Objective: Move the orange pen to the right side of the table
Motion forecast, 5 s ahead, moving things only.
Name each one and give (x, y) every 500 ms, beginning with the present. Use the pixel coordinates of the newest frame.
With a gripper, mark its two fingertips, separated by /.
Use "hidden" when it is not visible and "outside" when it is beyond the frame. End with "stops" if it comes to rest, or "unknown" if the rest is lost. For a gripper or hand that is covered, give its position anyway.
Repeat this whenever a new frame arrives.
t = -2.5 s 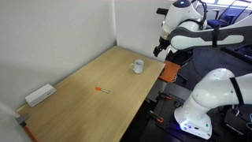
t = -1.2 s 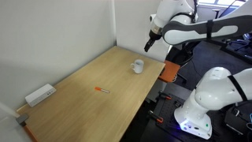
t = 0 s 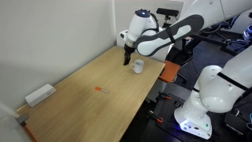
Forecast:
gripper: (125, 55)/(125, 64) (117, 62)/(116, 71) (110, 68)/(108, 76) (108, 73)/(104, 81) (108, 73)/(104, 81) (108, 74)/(104, 82) (105, 79)/(102, 87) (103, 82)/(99, 90) (101, 85)/(98, 90) (99, 87)/(99, 88) (99, 87)/(99, 88)

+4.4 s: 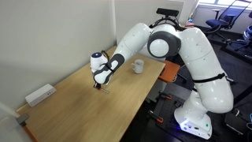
orange pen: (102, 90) (103, 89) (104, 82) (106, 75) (108, 67) (109, 63) (111, 58) (115, 56) (119, 55) (123, 54) (126, 56)
gripper: (100, 87)/(98, 89) (99, 87)/(99, 88) (99, 85)/(98, 86) (102, 75)/(101, 76) (105, 65)/(104, 66) (107, 58)/(106, 59) (110, 55)/(109, 55) (114, 53)/(113, 53) (119, 52)/(118, 52) (123, 52)/(122, 52) (125, 52)/(124, 52)

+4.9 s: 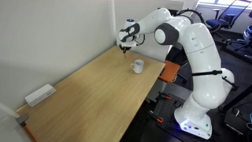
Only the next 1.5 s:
orange pen: (125, 54) (128, 63) stops
gripper: (125, 52)/(124, 52) (127, 53)/(122, 52) (124, 53)/(116, 54) (121, 54)/(112, 55)

